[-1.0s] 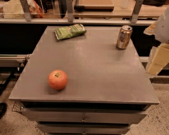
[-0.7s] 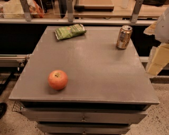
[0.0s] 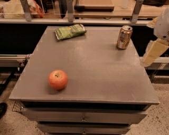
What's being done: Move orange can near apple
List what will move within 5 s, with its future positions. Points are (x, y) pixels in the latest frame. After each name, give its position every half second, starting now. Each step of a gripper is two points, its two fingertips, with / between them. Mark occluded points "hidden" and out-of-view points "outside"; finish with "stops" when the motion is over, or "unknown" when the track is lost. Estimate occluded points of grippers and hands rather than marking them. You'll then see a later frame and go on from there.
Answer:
orange soda can: (124, 37) (124, 37) (124, 37) (124, 37) (124, 37) (124, 37) (123, 37) (121, 34) (120, 35) (113, 46) (104, 57)
robot gripper: (143, 65)/(147, 25) (140, 56)/(152, 22) (134, 50)/(152, 22) (125, 46)/(143, 23) (115, 43)/(134, 24) (115, 40)/(124, 29) (117, 38)/(121, 31) (116, 35)/(121, 29) (114, 36)/(119, 30) (108, 47)/(113, 39) (98, 59)/(104, 50)

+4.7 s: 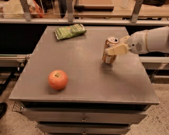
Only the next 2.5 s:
orange soda can: (111, 50) (100, 61) (90, 67) (83, 69) (79, 70) (78, 70)
robot gripper: (105, 51)/(111, 44) (95, 63)/(101, 53) (86, 69)/(91, 58) (78, 73)/(83, 59) (77, 78)/(82, 55) (79, 84)/(84, 49)

